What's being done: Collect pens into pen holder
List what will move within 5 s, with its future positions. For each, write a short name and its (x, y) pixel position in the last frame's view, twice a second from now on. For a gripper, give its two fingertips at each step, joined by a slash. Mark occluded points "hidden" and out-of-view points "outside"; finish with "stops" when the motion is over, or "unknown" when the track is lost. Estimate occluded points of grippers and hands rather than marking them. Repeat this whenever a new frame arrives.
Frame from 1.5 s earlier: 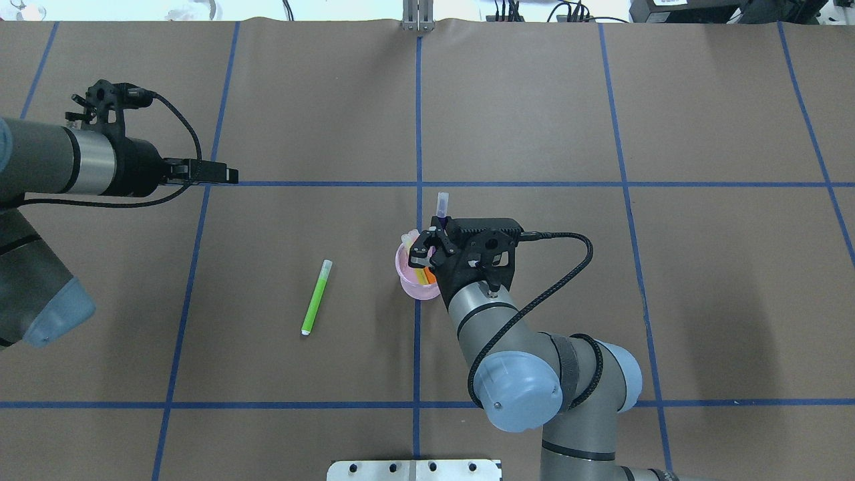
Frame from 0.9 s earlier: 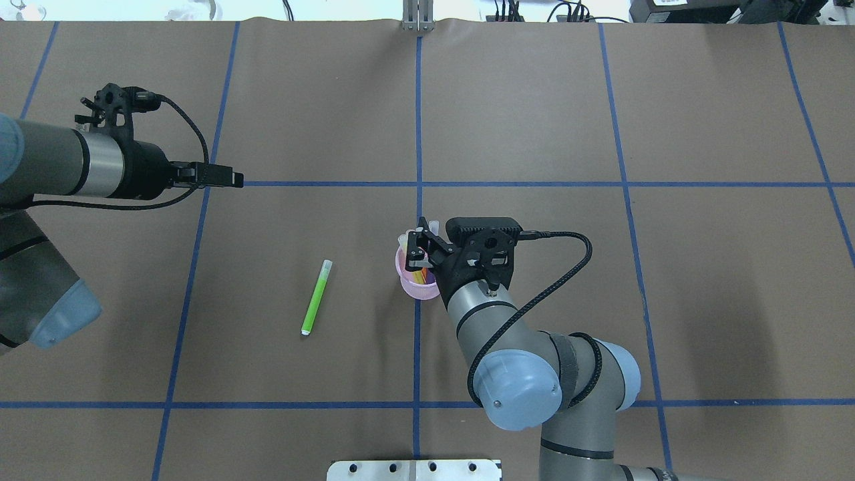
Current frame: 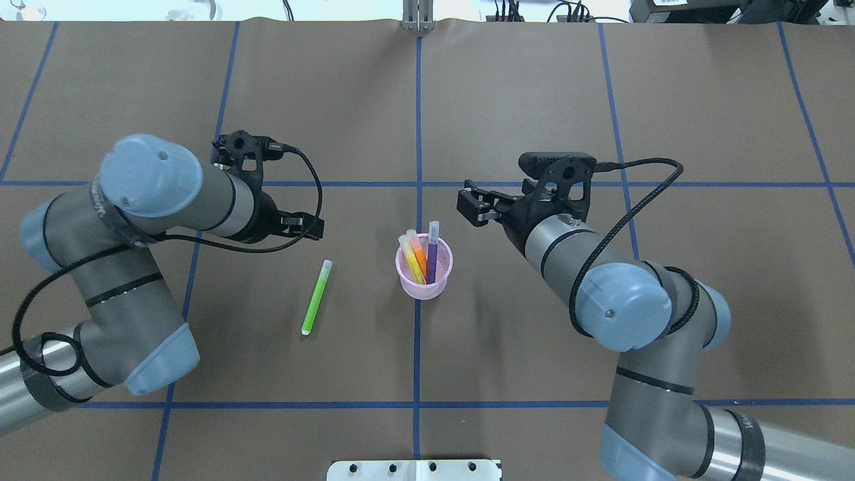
green highlighter pen: (317, 298) (317, 298) (317, 298) (317, 298) (317, 298) (317, 298) (317, 298) (316, 298) (315, 296) (323, 284) (352, 241)
robot's left gripper: (272, 242)/(321, 248) (275, 266)/(322, 282) (293, 274)/(335, 291) (299, 276)/(333, 290) (305, 277)/(333, 289) (308, 279)/(330, 288) (310, 278)/(332, 288) (311, 279)/(330, 287) (318, 282)/(325, 285) (326, 270)/(334, 273) (353, 226)/(362, 228)
robot's right gripper: (481, 180)/(534, 179) (536, 172)/(586, 170) (556, 178)/(606, 175) (565, 184)/(615, 179) (566, 185)/(616, 180) (564, 185)/(614, 180) (564, 185)/(614, 180) (564, 184)/(614, 179) (562, 181)/(612, 177) stops

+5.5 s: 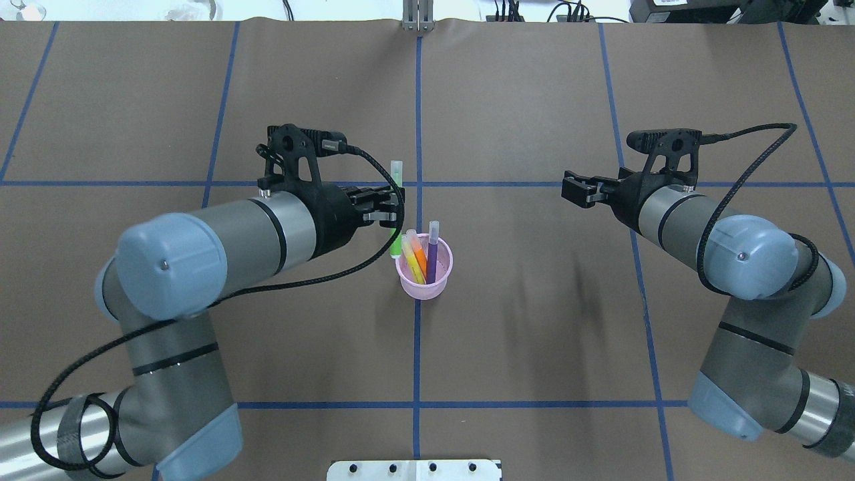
green highlighter pen: (397, 208) (408, 227) (412, 237) (421, 237) (422, 237) (424, 241) (426, 258) stops
robot's left gripper: (393, 192)/(402, 194) (404, 213)/(413, 214) (409, 221)/(418, 223) (418, 221)/(427, 223) (420, 221)/(430, 223) (420, 222)/(430, 224) (404, 217)/(453, 227) (350, 164)/(401, 176) (172, 90)/(223, 101) outside/(47, 113) outside
robot's right gripper: (567, 176)/(617, 172) (571, 176)/(621, 172) (573, 176)/(623, 173) (573, 177)/(623, 174) (575, 177)/(625, 174) (576, 178)/(626, 174) (580, 175)/(630, 172) (624, 150)/(675, 146) (722, 122)/(773, 111) (822, 133)/outside outside

